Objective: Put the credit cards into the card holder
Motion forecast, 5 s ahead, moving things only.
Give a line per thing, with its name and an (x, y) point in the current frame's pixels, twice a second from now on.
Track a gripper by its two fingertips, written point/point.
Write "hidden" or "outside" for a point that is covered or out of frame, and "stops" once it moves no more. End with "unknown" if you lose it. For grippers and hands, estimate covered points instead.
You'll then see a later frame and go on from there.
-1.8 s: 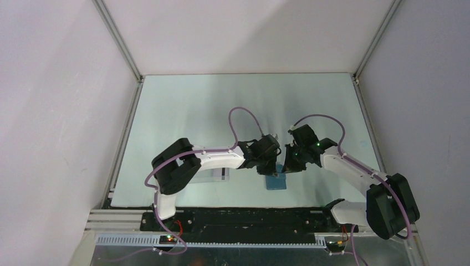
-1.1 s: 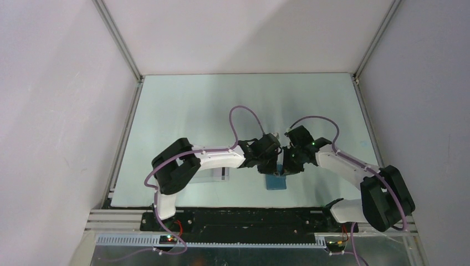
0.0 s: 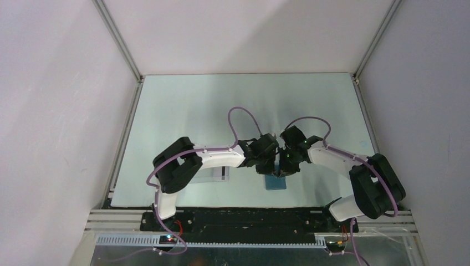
robot's left gripper: (275, 175)/(275, 175) (275, 175)/(275, 175) (275, 175)/(275, 175) (274, 174)/(274, 174) (273, 175)/(274, 175) (261, 167)/(273, 166) (247, 161)/(264, 159) (246, 158)/(262, 155) (272, 169)/(280, 169) (273, 174)/(276, 174) (274, 175)/(274, 175)

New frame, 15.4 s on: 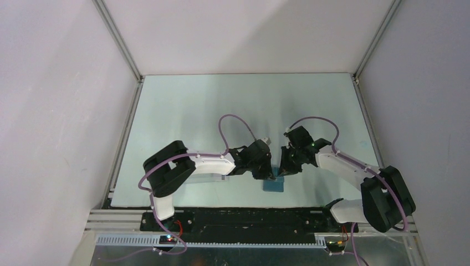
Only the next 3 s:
robot's left gripper: (274, 179)/(274, 179) (275, 179)/(275, 179) (274, 179)/(274, 179) (270, 179)/(278, 177) (223, 142)/(237, 138) (155, 146)/(174, 139) (151, 138)/(170, 133)
robot's right gripper: (279, 174)/(279, 174) (278, 179)/(278, 179) (279, 181)/(279, 181) (278, 180)/(279, 180) (291, 148)/(311, 152) (313, 148)/(333, 154) (311, 134)/(331, 137)

